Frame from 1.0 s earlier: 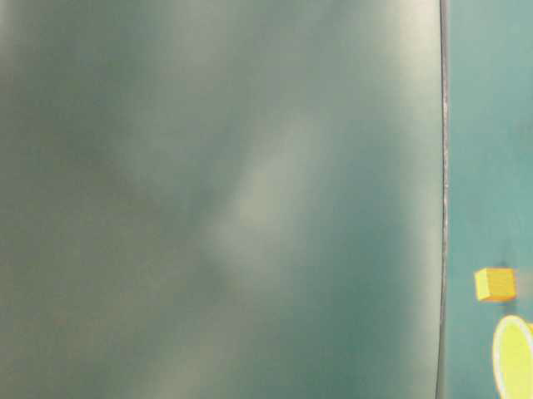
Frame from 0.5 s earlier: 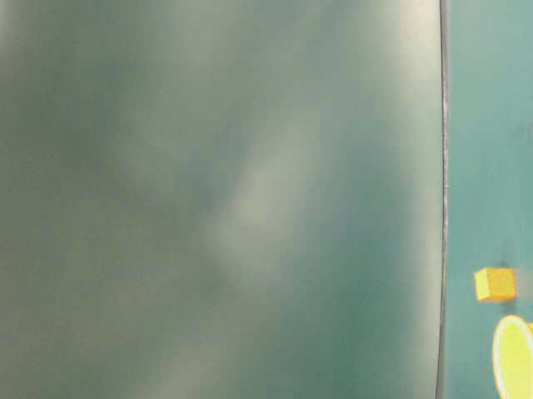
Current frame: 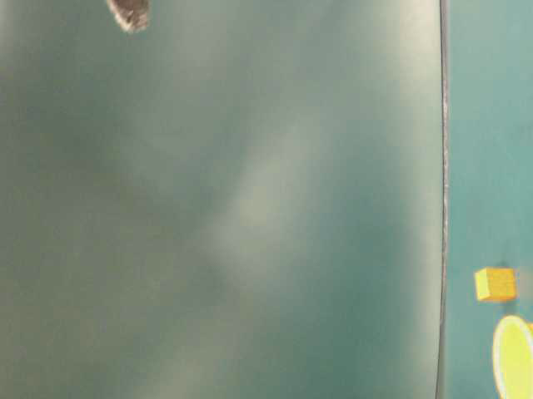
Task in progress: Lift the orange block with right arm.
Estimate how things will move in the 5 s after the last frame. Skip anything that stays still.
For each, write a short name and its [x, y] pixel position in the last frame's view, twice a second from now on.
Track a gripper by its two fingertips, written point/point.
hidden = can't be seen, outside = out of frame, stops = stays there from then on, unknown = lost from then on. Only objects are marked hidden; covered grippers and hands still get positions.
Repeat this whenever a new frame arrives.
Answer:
black robot gripper: [140, 28]/[132, 31] [164, 132]/[155, 135] [227, 203]/[219, 217] [287, 254]/[276, 283] [342, 269]/[331, 308] [395, 268]/[388, 310] [448, 267]/[446, 312] [465, 265]/[465, 310] [480, 264]/[482, 307] [491, 263]/[494, 306] [490, 263]/[497, 299]

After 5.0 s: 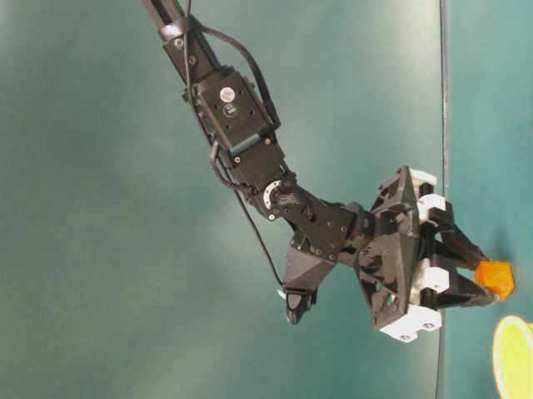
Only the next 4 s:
orange block: [494, 280] [494, 280] [482, 276] [447, 278] [418, 284] [399, 284] [362, 274] [345, 272] [338, 272]
black robot gripper: [490, 263]/[497, 298] [490, 263]/[497, 298] [477, 260]/[484, 294] [444, 262]/[449, 296] [415, 268]/[421, 302] [396, 269]/[402, 302] [359, 260]/[363, 292] [342, 257]/[345, 289] [335, 257]/[339, 289]

